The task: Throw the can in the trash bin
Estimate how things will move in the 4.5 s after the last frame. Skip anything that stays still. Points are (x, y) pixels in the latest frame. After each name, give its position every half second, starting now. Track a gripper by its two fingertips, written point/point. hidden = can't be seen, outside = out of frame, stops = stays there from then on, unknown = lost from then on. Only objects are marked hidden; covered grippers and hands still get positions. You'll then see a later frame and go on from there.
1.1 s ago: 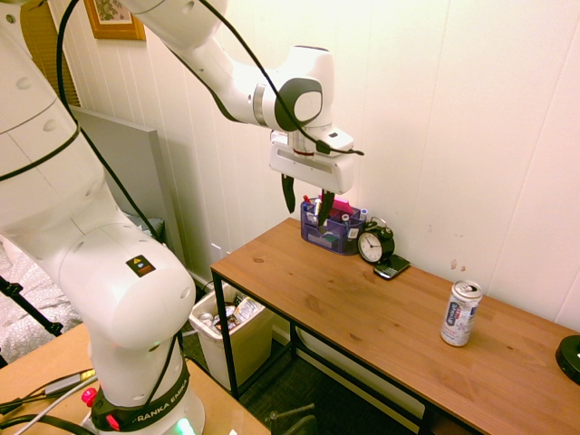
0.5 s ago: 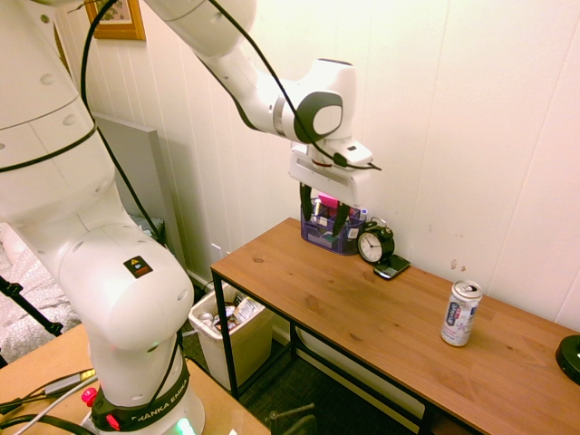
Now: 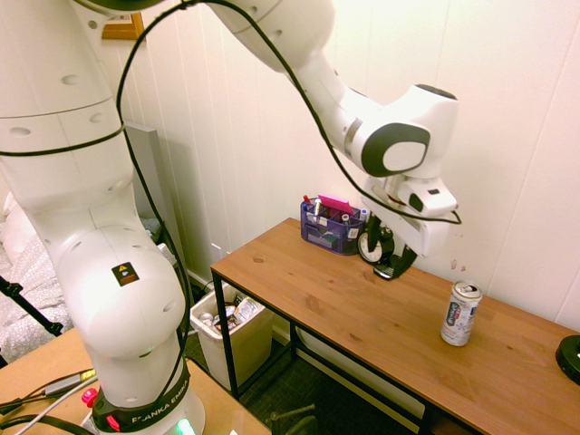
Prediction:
white and silver drink can: (460, 314) (461, 314) (463, 314) (464, 312) (465, 310) (408, 279) (312, 229) (256, 222) (244, 261) (232, 301)
gripper: (399, 277)/(376, 253) (446, 304)/(426, 278) (468, 312)/(449, 286) (473, 321)/(455, 296) (470, 313)/(456, 295) (455, 303)/(447, 293) (355, 249)/(346, 241) (214, 171)/(206, 167) (223, 188)/(215, 184) (230, 185)/(220, 179)

